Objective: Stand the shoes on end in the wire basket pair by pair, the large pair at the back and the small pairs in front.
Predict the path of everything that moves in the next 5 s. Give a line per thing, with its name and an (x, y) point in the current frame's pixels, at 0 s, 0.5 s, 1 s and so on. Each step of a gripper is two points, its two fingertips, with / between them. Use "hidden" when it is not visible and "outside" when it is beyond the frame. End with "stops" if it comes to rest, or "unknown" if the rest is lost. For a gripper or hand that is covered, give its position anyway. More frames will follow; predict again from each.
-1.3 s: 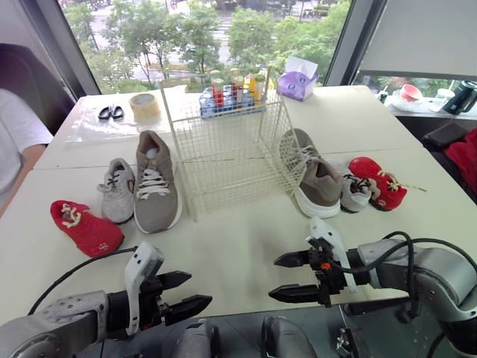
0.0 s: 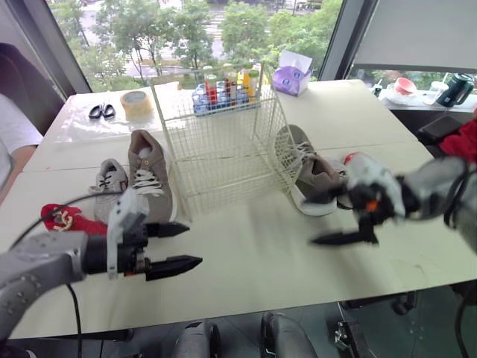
white wire basket: (224, 144) (227, 143) (230, 141) (233, 140) (225, 142) (225, 142) (233, 142) (228, 143) (224, 144) (221, 145) (224, 142)
large brown sneaker: (306, 171) (307, 171) (308, 170) (309, 170) (305, 169) (305, 170) (310, 172) (306, 171) (301, 171) (297, 171) (344, 76)
small white sneaker: (347, 186) (347, 185) (347, 185) (347, 185) (343, 184) (344, 185) (350, 187) (344, 184) (338, 183) (331, 183) (351, 161)
left gripper: (190, 228)/(203, 260) (194, 229)/(207, 262) (198, 230)/(212, 264) (202, 230)/(216, 266) (205, 233)/(217, 268) (201, 233)/(213, 263) (204, 215)/(224, 236) (220, 217)/(242, 238) (220, 220)/(242, 240) (215, 221)/(238, 238) (216, 222)/(234, 242)
right gripper: (302, 201)/(309, 241) (291, 194)/(296, 222) (280, 186)/(282, 204) (269, 179)/(268, 185) (263, 183)/(261, 192) (269, 154)/(267, 183) (333, 119)/(310, 137) (332, 158)/(314, 162) (321, 169)/(310, 172) (314, 169)/(307, 172) (361, 101)/(350, 106)

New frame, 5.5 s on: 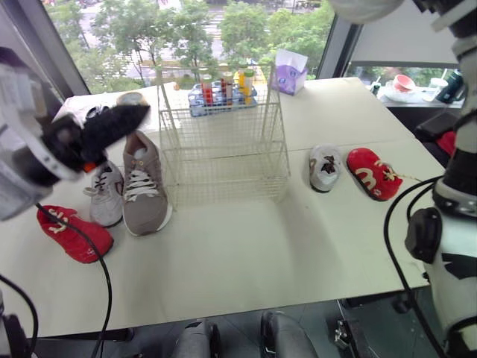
large brown sneaker: (354, 2) (212, 43) (212, 73) (211, 72) (208, 51) (205, 30) (215, 33) (227, 41) (260, 9) (262, 35) (263, 57)
left gripper: (143, 106)/(151, 107) (104, 40)/(108, 63) (131, 61)/(125, 83) (142, 65)/(134, 87) (141, 58)/(139, 82) (140, 51)/(144, 76) (153, 61)/(154, 84) (169, 75)/(165, 95) (189, 130)/(200, 137) (186, 177)/(200, 183) (183, 186)/(198, 192)
right gripper: outside (279, 12)/(271, 36) (271, 45)/(266, 67) (267, 49)/(262, 63) (265, 34)/(257, 36) (263, 19)/(253, 8) (261, 20)/(250, 6) (259, 24)/(247, 9) outside (276, 24)/(257, 44) (277, 33)/(260, 56)

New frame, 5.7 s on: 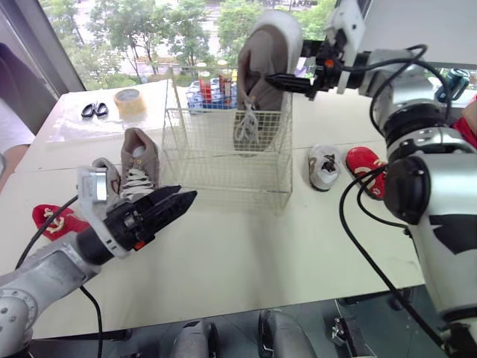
white wire basket: (227, 142) (234, 142) (237, 142) (238, 142) (236, 142) (239, 142) (244, 141) (247, 142) (244, 139) (261, 139) (257, 139)
large brown sneaker: (265, 82) (268, 85) (274, 89) (277, 91) (277, 92) (281, 92) (287, 92) (291, 93) (290, 89) (306, 92) (302, 93)
large brown sneaker: (143, 182) (144, 182) (145, 182) (145, 182) (144, 182) (145, 181) (147, 179) (147, 178) (134, 122) (181, 6) (218, 37)
small white sneaker: (324, 168) (325, 168) (326, 168) (326, 168) (325, 168) (327, 168) (330, 170) (333, 172) (332, 168) (344, 173) (341, 173)
small white sneaker: (103, 192) (103, 192) (104, 191) (105, 191) (104, 191) (105, 191) (107, 188) (108, 185) (102, 183) (121, 177) (117, 179)
left gripper: (181, 187)/(197, 192) (191, 189)/(206, 195) (194, 191)/(209, 196) (195, 189)/(212, 195) (177, 175)/(196, 180) (145, 149)/(156, 154) (144, 150)/(140, 156) (147, 153)/(143, 160) (125, 97)/(121, 105) outside outside
right gripper: (279, 48)/(265, 78) (281, 53)/(267, 80) (289, 67)/(276, 81) (307, 79)/(295, 106) (349, 60)/(339, 89) (325, 100)/(324, 134) (277, 168)/(279, 212) (280, 160)/(277, 204) (288, 150)/(280, 191) (325, 98)/(311, 132) (332, 107)/(316, 141)

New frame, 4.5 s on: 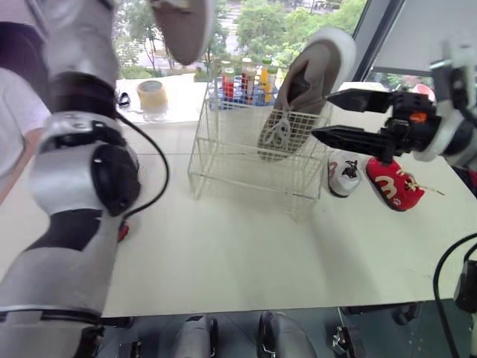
white wire basket: (261, 139) (257, 139) (254, 139) (254, 139) (254, 140) (251, 141) (247, 142) (242, 143) (235, 144) stops
large brown sneaker: (306, 92) (302, 93) (299, 93) (299, 94) (299, 95) (295, 95) (290, 96) (284, 96) (276, 94) stops
large brown sneaker: (181, 6) (218, 37) (240, 59) (239, 70) (238, 81) (234, 86) (229, 87) (223, 88) (214, 87) (213, 86) (219, 85)
small white sneaker: (344, 173) (341, 173) (338, 172) (338, 172) (338, 172) (337, 170) (334, 166) (331, 162) hidden hidden (212, 69)
small white sneaker: (121, 177) (117, 179) (115, 180) (115, 180) (115, 180) (114, 182) (110, 184) (107, 186) (101, 190) stops
left gripper: outside outside (208, 24)/(222, 24) (194, 76)/(211, 80) (179, 128)/(201, 136) (182, 163)/(205, 176) (196, 187)/(217, 205) (209, 210)/(230, 234) (178, 166)/(194, 177) (151, 108)/(158, 114) (147, 71)/(142, 86)
right gripper: (325, 98)/(311, 132) (332, 107)/(316, 141) (341, 117)/(322, 146) (354, 125)/(331, 145) (367, 133)/(339, 144) (365, 140)/(337, 147) (352, 148)/(330, 153) (338, 156)/(322, 159) outside outside (262, 58)/(242, 108)

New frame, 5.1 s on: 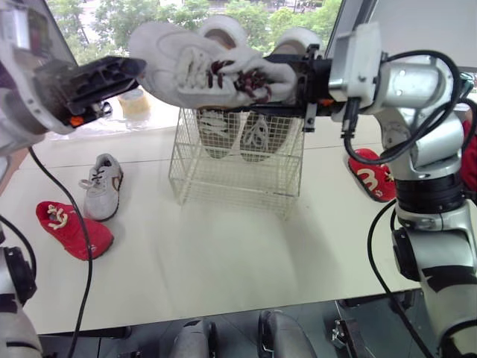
small white sneaker: (212, 69) (200, 65) (165, 31) (204, 40) (239, 44) (257, 31) (276, 18) (309, 93) (287, 127) (282, 145) (279, 148)
left gripper: (147, 63)/(139, 81) (152, 63)/(143, 79) (121, 34)/(119, 58) (160, 54)/(157, 76) (191, 78)/(189, 97) (193, 114)/(199, 125) (195, 149)/(209, 153) (201, 164)/(215, 170) (201, 168)/(215, 173) (199, 177)/(213, 182) (138, 142)/(159, 142)
right gripper: (262, 58)/(242, 108) (270, 67)/(252, 107) (294, 65)/(275, 84) (285, 34)/(270, 37) (282, 8)/(272, 0) (308, 5)/(297, 0) (334, 2)/(323, 0) (326, 75)/(315, 85) (293, 99)/(287, 124) (293, 91)/(284, 124) (293, 90)/(288, 135)

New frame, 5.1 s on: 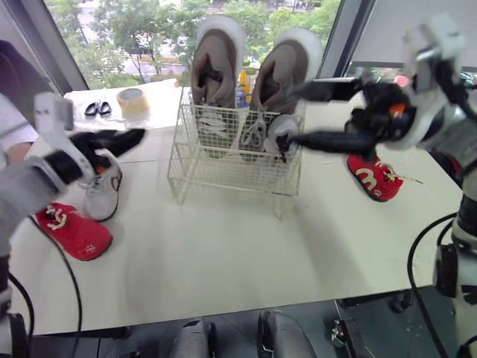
white wire basket: (237, 142) (244, 140) (242, 140) (245, 139) (246, 140) (247, 141) (247, 141) (247, 141) (248, 141) (247, 142) (244, 143)
large brown sneaker: (280, 93) (289, 92) (288, 92) (292, 90) (292, 91) (292, 93) (294, 93) (293, 92) (295, 93) (293, 94) (288, 95)
large brown sneaker: (218, 85) (226, 83) (224, 83) (228, 81) (229, 82) (231, 83) (233, 84) (232, 84) (234, 84) (231, 86) (227, 87)
small white sneaker: (279, 148) (287, 147) (285, 147) (288, 146) (288, 147) (289, 147) (290, 147) (289, 147) (291, 147) (289, 148) (286, 149)
small white sneaker: (102, 187) (107, 183) (106, 185) (102, 157) (162, 96) (214, 59) (222, 112) (222, 132) stops
left gripper: (123, 133)/(146, 132) (104, 149)/(99, 153) (111, 165)/(107, 172) (99, 140)/(95, 147) (149, 68)/(155, 72) (194, 29)/(206, 29) (207, 97)/(219, 94) (207, 124)/(223, 130) (192, 147)/(211, 163) (208, 188)/(226, 214) (238, 223)/(253, 257)
right gripper: (293, 91)/(289, 139) (266, 173)/(277, 222) (262, 162)/(265, 210) (268, 155)/(269, 201) (279, 145)/(276, 185) (289, 136)/(281, 171) (292, 133)/(282, 167) (291, 136)/(282, 170) (326, 130)/(317, 150) (374, 158)/(354, 165) (403, 201)/(371, 201)

